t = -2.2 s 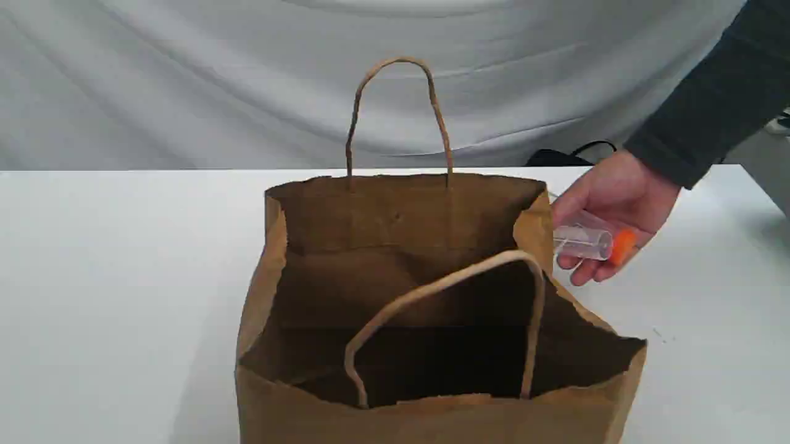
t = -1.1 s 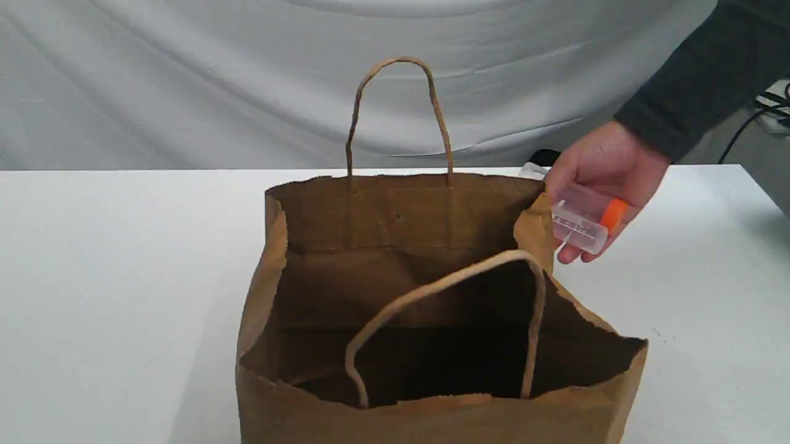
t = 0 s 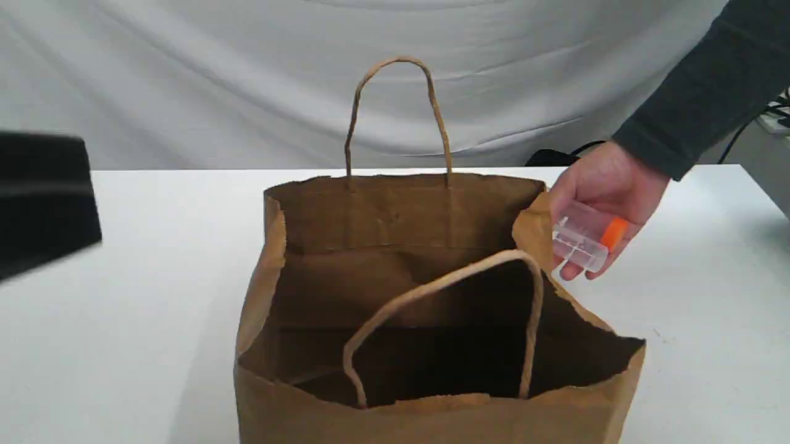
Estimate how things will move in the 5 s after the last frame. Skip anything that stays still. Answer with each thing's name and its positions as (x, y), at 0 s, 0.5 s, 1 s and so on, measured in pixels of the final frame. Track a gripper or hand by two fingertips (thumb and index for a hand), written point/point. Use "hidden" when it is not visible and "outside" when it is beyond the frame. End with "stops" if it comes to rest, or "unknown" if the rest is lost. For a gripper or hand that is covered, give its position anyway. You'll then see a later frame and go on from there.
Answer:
clear tube with orange cap: (578, 216) (579, 226) (584, 232) (593, 235) (597, 238) (594, 239) (590, 235) (596, 233) (600, 222) (589, 207) (573, 186)
clear plastic tube: (569, 243) (567, 253) (572, 258) (580, 262) (585, 265) (583, 267) (579, 265) (587, 263) (591, 254) (580, 236) (563, 212)
left gripper: (86, 163)/(97, 216) outside (74, 96)/(70, 116) (209, 203)/(215, 257) (351, 269)/(383, 361) (411, 280)/(445, 350) (430, 288)/(435, 304) (442, 268)/(447, 285) (449, 276)/(453, 290) stops
right gripper: outside outside outside outside outside outside outside outside (478, 111)/(488, 116) (478, 149)/(504, 150) (474, 203)/(516, 196)
human hand: (549, 218)/(544, 257) (544, 220)/(543, 268) (546, 230)/(545, 272) (550, 239)/(549, 275) (555, 246)/(553, 277) (555, 247)/(554, 280) (551, 240)/(552, 279) (556, 242)/(556, 277) (555, 234)/(561, 274) (549, 212)/(554, 255) (541, 185)/(541, 230)

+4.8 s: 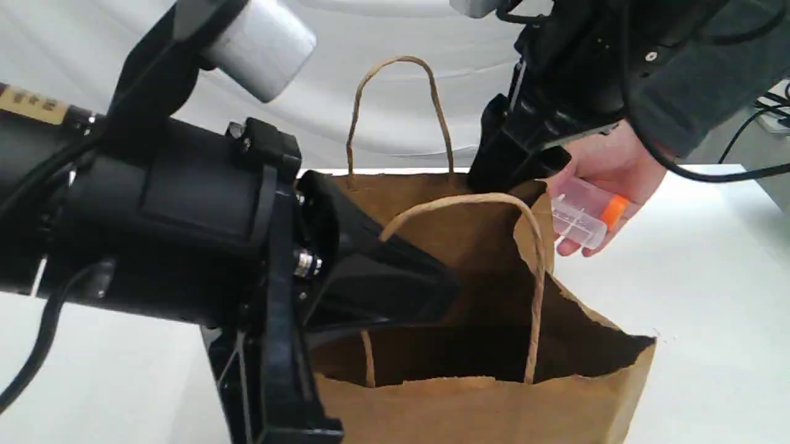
brown paper bag: (427, 327) (427, 327) (425, 323) (386, 319) (347, 316) (332, 300) (352, 266) (395, 232) (389, 250) (377, 257) (374, 253)
clear tube with orange cap: (576, 195) (567, 173) (560, 181) hidden hidden hidden hidden hidden hidden hidden hidden
clear plastic tube: (568, 221) (555, 200) (548, 207) hidden hidden hidden hidden hidden hidden hidden hidden
left gripper: (452, 279)/(456, 292) (452, 279)/(456, 292) (451, 275)/(454, 290) (473, 183)/(472, 201) (495, 90)/(489, 112) (497, 44)/(489, 68) (467, 69)/(463, 89) (393, 131)/(389, 148) (397, 133)/(394, 150) (397, 174)/(394, 190) (358, 154)/(355, 169)
right gripper: (478, 187)/(521, 185) (468, 226)/(509, 213) (473, 220)/(488, 218) (462, 218)/(476, 218) (451, 216)/(464, 218) (446, 189)/(458, 192) (449, 125)/(462, 125) (479, 122)/(490, 122) (478, 146)/(489, 144) (468, 152)/(479, 150) (468, 152)/(479, 151)
human hand: (543, 194)/(544, 238) (537, 173)/(537, 218) (536, 180)/(533, 223) outside outside outside (759, 152)/(768, 186) (705, 160)/(729, 179) (702, 160)/(729, 180) (704, 160)/(727, 180) outside

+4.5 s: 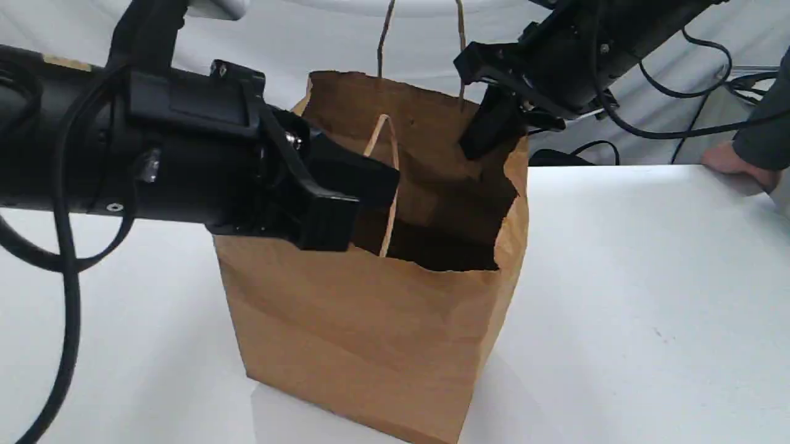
left gripper: (397, 174)/(394, 190) (358, 154)/(355, 169) (319, 135)/(316, 149) (279, 131)/(275, 146) (238, 117)/(234, 137) (186, 65)/(184, 90) outside outside outside outside outside
right gripper: (468, 152)/(479, 150) (468, 152)/(479, 151) (468, 153)/(479, 152) (459, 151)/(487, 152) (465, 121)/(519, 125) (520, 71)/(565, 75) (592, 47)/(609, 61) (705, 104)/(705, 123) (765, 146)/(762, 165) (765, 146)/(762, 165) outside

